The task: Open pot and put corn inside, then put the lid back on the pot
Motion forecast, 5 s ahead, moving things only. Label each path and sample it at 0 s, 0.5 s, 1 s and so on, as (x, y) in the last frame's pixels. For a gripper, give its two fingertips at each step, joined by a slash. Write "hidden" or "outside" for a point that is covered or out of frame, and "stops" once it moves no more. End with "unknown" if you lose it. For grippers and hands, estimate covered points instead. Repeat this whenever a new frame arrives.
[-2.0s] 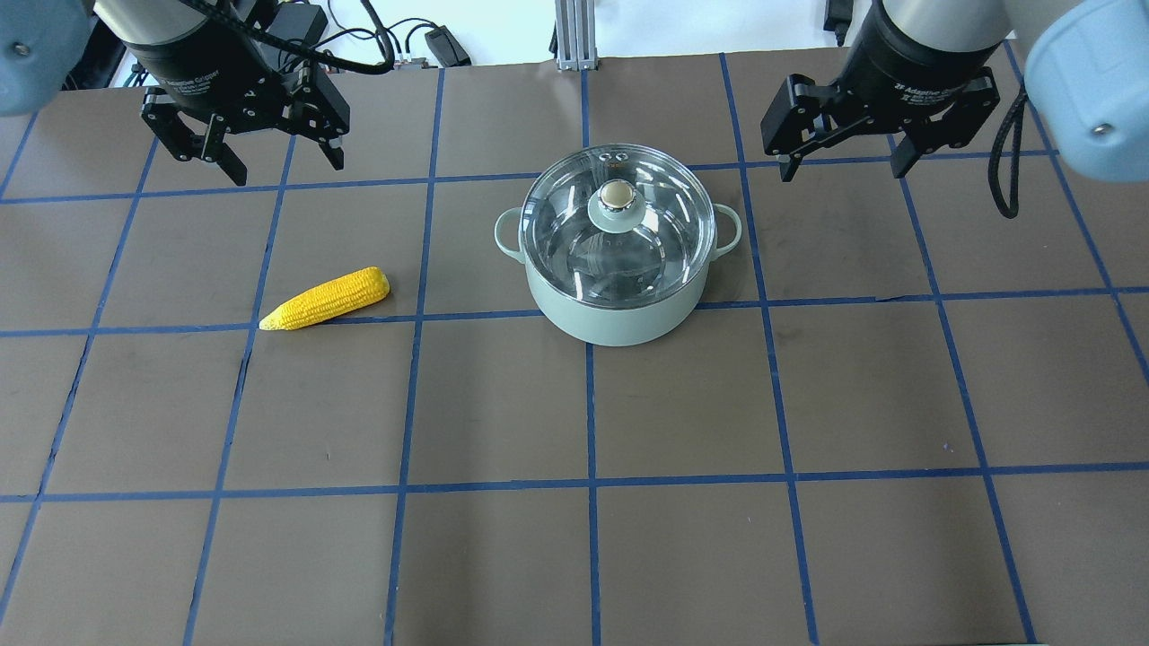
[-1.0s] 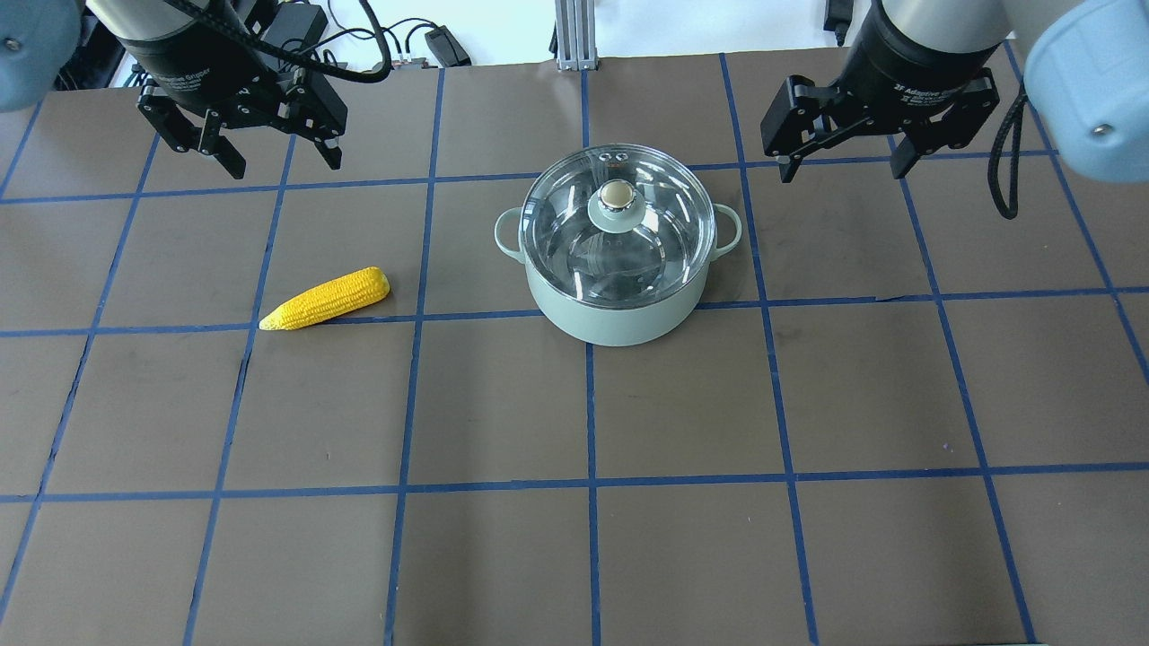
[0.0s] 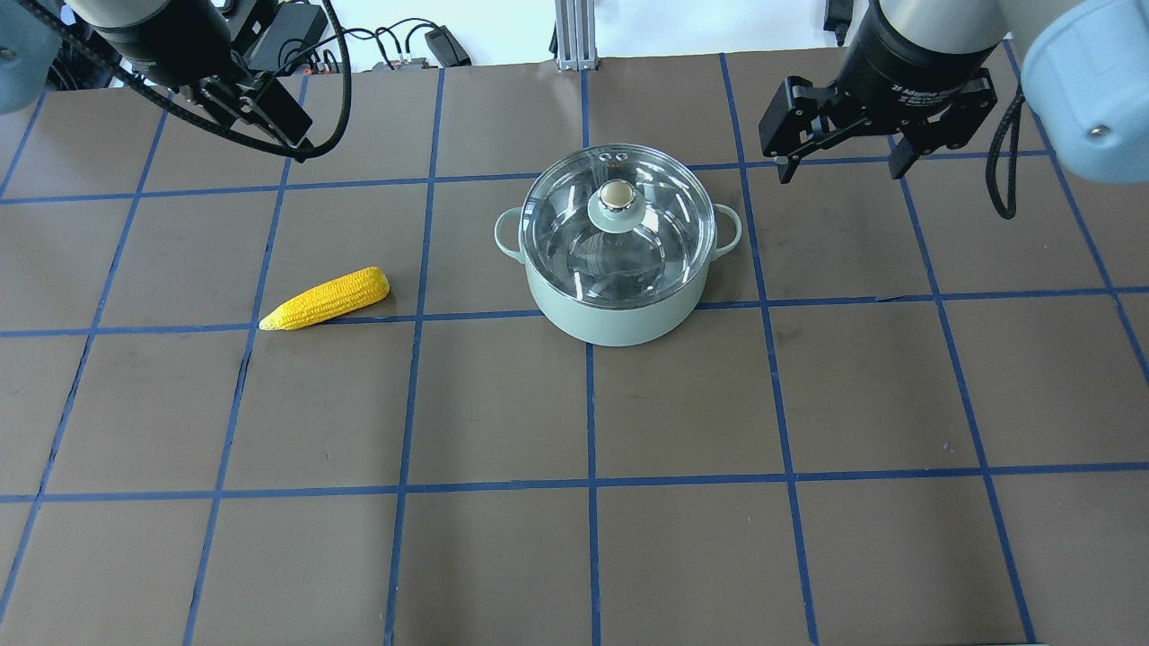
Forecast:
glass pot lid: (616, 224) (616, 224) (616, 224) (616, 224) (616, 224) (616, 224) (616, 224) (616, 224) (614, 221) (697, 217) (784, 214)
robot's left gripper: (236, 124)/(304, 155) (243, 130)/(289, 172) (280, 168)/(318, 209) (293, 218)/(325, 259) (289, 235)/(317, 277) (298, 249)/(324, 288) (305, 261)/(331, 298) (315, 278)/(339, 314) (321, 286)/(343, 319) (329, 291)/(341, 308) (324, 281)/(335, 293)
robot's right gripper: (782, 174)/(882, 171) (788, 174)/(888, 169) (789, 182)/(889, 176) (799, 181)/(899, 175) (715, 140)/(803, 136) (573, 167)/(647, 170) (580, 200)/(652, 200) (587, 204)/(647, 205) (594, 200)/(632, 201) (626, 175)/(667, 176) (763, 178)/(813, 178)

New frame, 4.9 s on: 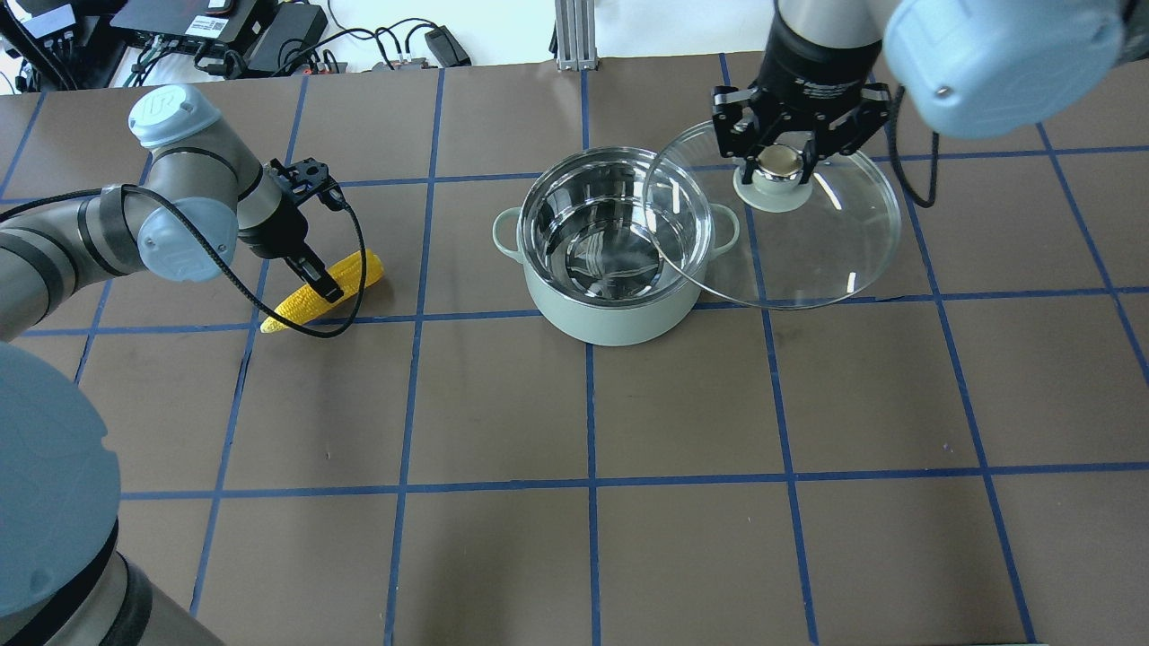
yellow corn cob: (325, 291) (331, 269) (383, 240) (449, 208) (516, 179) (579, 192) (600, 214) (603, 219) (607, 223) (609, 230) (612, 238)
glass pot lid: (772, 214) (835, 218) (850, 220) stops
robot's left gripper: (326, 285)/(337, 297) (324, 262)/(338, 272) (363, 235)/(382, 243) (424, 191)/(449, 193) (508, 159)/(534, 155) (571, 176)/(596, 171) (589, 193)/(614, 189) (595, 197)/(619, 193) (599, 200)/(623, 196) (597, 207)/(627, 202) (585, 211)/(637, 202)
robot's right gripper: (737, 176)/(785, 176) (817, 179)/(869, 176) (823, 184)/(875, 181) stops

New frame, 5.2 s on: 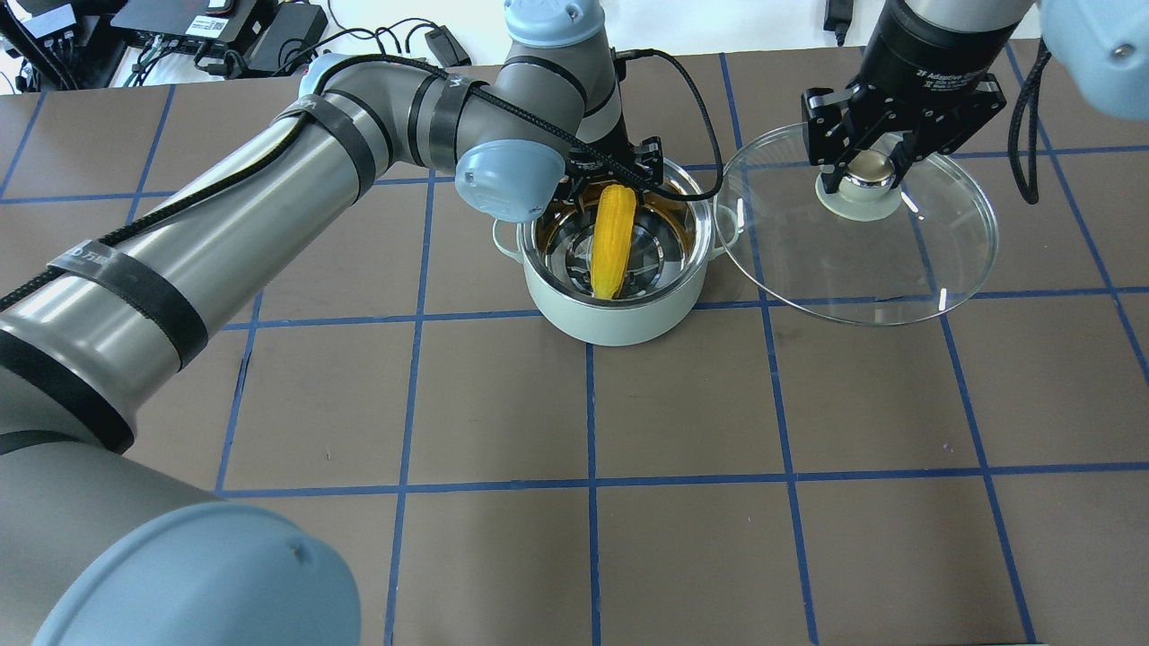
glass pot lid: (856, 222) (852, 220) (817, 207) (714, 188) (622, 193) (611, 204) (612, 214) stops
robot's left gripper: (583, 208)/(638, 199) (570, 180)/(641, 168) (541, 146)/(617, 131) (411, 120)/(488, 107) (273, 143)/(364, 137) (247, 157)/(341, 152) (252, 171)/(345, 167) (261, 181)/(352, 177) stops
robot's right gripper: (827, 186)/(879, 182) (823, 186)/(876, 183) (806, 165)/(858, 164) (697, 155)/(741, 155) (601, 164)/(641, 166) (590, 177)/(629, 178) (593, 190)/(630, 192) (593, 193)/(631, 194) (595, 199)/(632, 200) stops

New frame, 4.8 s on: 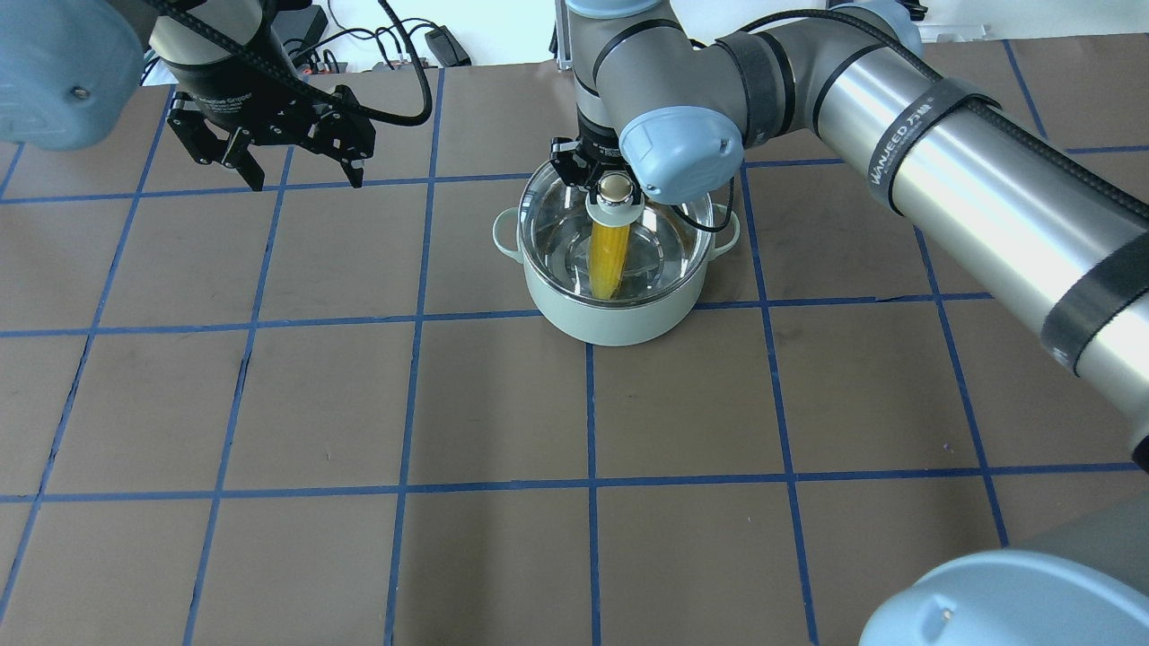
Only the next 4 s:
robot's right gripper: (595, 200)/(632, 201) (596, 207)/(634, 208) (596, 207)/(633, 208) (589, 207)/(641, 208) (589, 178)/(664, 179) (704, 170)/(795, 165) (760, 195)/(857, 188) stops

